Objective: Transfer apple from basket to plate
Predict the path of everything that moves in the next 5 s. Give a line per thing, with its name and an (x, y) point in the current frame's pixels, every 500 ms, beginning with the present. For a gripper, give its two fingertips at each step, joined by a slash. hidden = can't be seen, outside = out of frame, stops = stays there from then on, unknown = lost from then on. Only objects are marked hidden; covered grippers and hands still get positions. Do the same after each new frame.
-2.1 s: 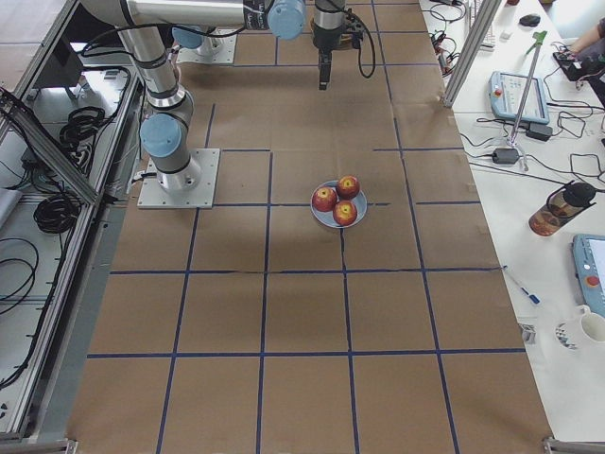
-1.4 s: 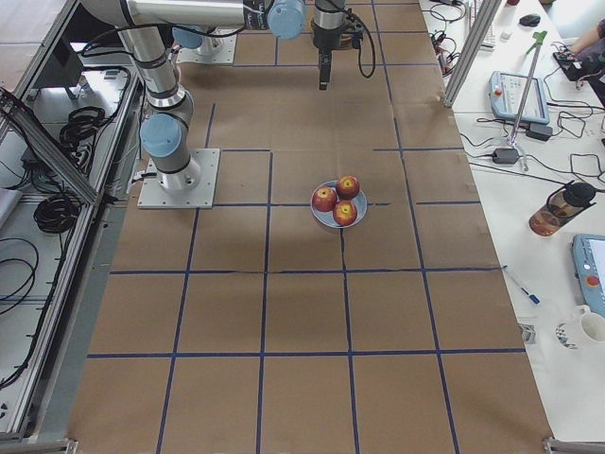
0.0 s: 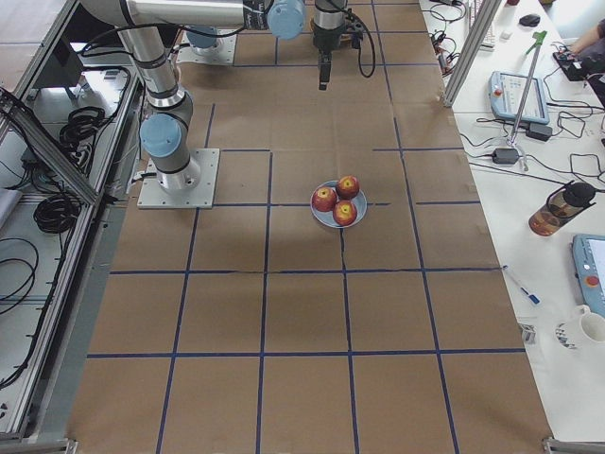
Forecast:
red-yellow apple: hidden hidden hidden hidden hidden hidden hidden (338, 78) (335, 84) (331, 91) (328, 97)
right gripper: (336, 23)/(336, 14) (336, 27)/(336, 19) (336, 30)/(336, 22) (336, 30)/(336, 23) (336, 29)/(336, 22) (337, 26)/(337, 19) (339, 48)/(338, 39) (342, 79)/(339, 69) (338, 90)/(336, 80) (333, 97)/(332, 88) (330, 100)/(329, 92)

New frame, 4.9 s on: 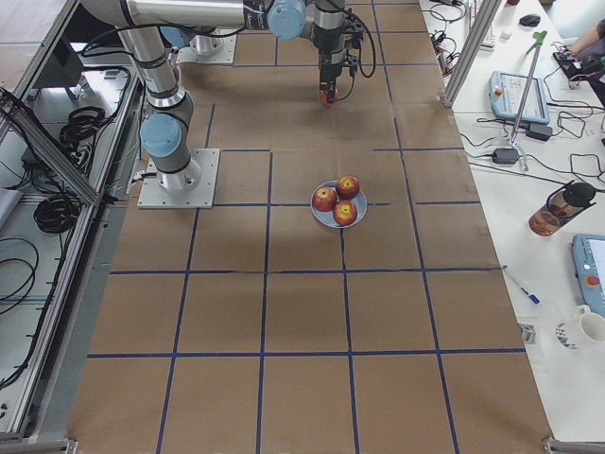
left gripper: (323, 89)/(323, 80) (323, 89)/(323, 80) (323, 89)/(323, 80) (324, 88)/(324, 80) (324, 87)/(324, 78) (328, 82)/(328, 74) (331, 83)/(331, 74) (333, 86)/(332, 77) (332, 93)/(331, 83) (332, 100)/(331, 89) (331, 104)/(330, 93)
right gripper: (330, 101)/(329, 93) (331, 99)/(330, 89) (332, 96)/(331, 86) (333, 77)/(332, 67) (333, 43)/(332, 34) (332, 21)/(331, 12) outside outside outside outside outside

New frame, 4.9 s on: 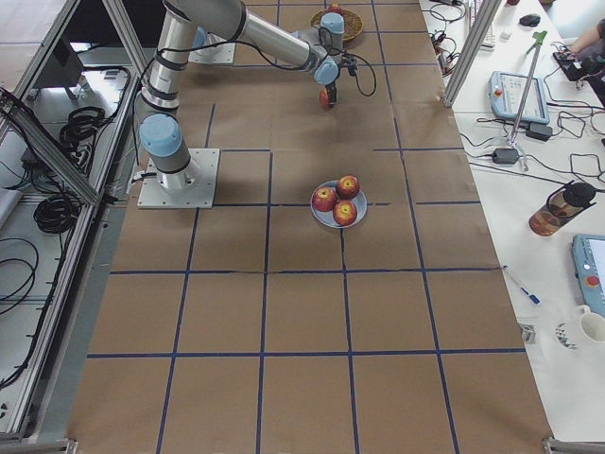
red-yellow apple: (328, 97) (329, 95) (334, 94) (347, 97) (348, 118) (345, 149) (342, 179) (342, 186) stops
left gripper: (331, 105)/(330, 94) (333, 102)/(331, 91) (338, 100)/(336, 91) (351, 103)/(348, 93) (354, 126)/(349, 114) (352, 158)/(346, 145) (350, 191)/(343, 176) (352, 195)/(343, 181) (354, 197)/(343, 183) (354, 198)/(341, 181) (361, 186)/(347, 168)

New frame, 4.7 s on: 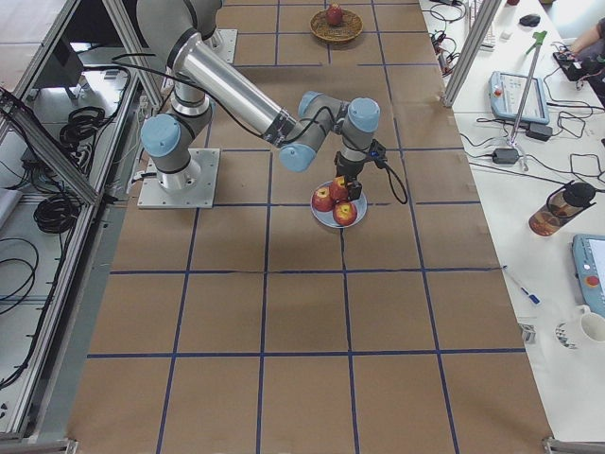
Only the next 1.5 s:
left gripper: (354, 199)/(340, 180) (364, 171)/(351, 154) (356, 124)/(349, 110) (333, 95)/(331, 85)

